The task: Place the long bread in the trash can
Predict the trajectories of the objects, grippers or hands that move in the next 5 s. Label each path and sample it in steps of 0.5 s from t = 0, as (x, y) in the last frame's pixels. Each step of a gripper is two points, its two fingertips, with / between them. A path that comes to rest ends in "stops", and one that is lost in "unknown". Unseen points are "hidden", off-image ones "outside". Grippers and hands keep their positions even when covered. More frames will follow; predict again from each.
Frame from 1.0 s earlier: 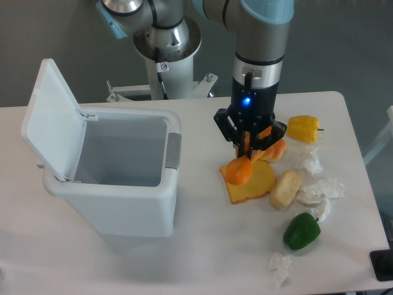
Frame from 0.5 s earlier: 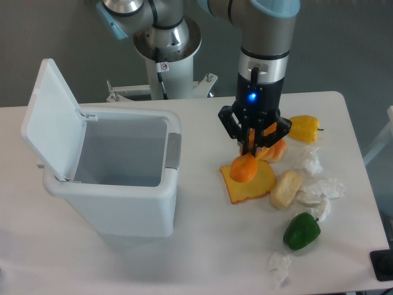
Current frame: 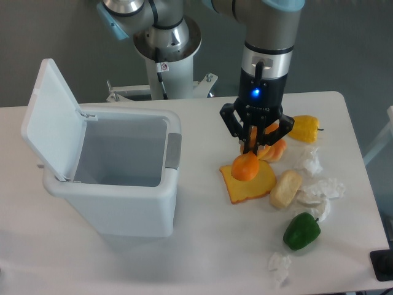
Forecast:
long orange bread: (256, 151) (258, 148) (261, 144) (264, 140) (256, 124) (238, 109) (214, 103) (187, 106) (163, 109) (139, 118) (122, 127)
gripper: (251, 156)/(250, 156) (253, 156)/(251, 156) (261, 155)/(260, 154) (271, 145)/(269, 145) (261, 120)/(259, 119) (242, 105)/(240, 105) (220, 97)/(218, 97) (189, 101)/(187, 100) (162, 105)/(160, 104) (134, 115)/(132, 114) (114, 131)/(112, 130)

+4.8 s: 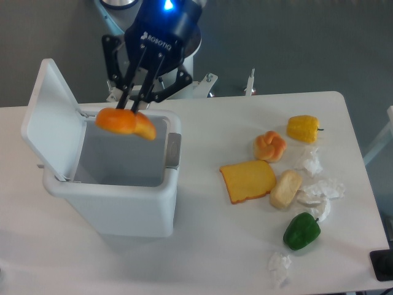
long orange bread: (126, 123) (118, 133) (110, 143) (104, 152) (105, 157) (106, 162) (107, 163) (108, 163) (108, 170) (106, 179) (101, 192)
gripper: (123, 120)/(122, 119) (108, 137)/(106, 137) (100, 148)/(98, 147) (100, 153)/(98, 152) (102, 157)/(100, 156) (107, 165)/(101, 161) (108, 165)/(101, 161) (119, 170)/(95, 157) (128, 171)/(96, 154) (141, 171)/(107, 152) (193, 164)/(146, 145)

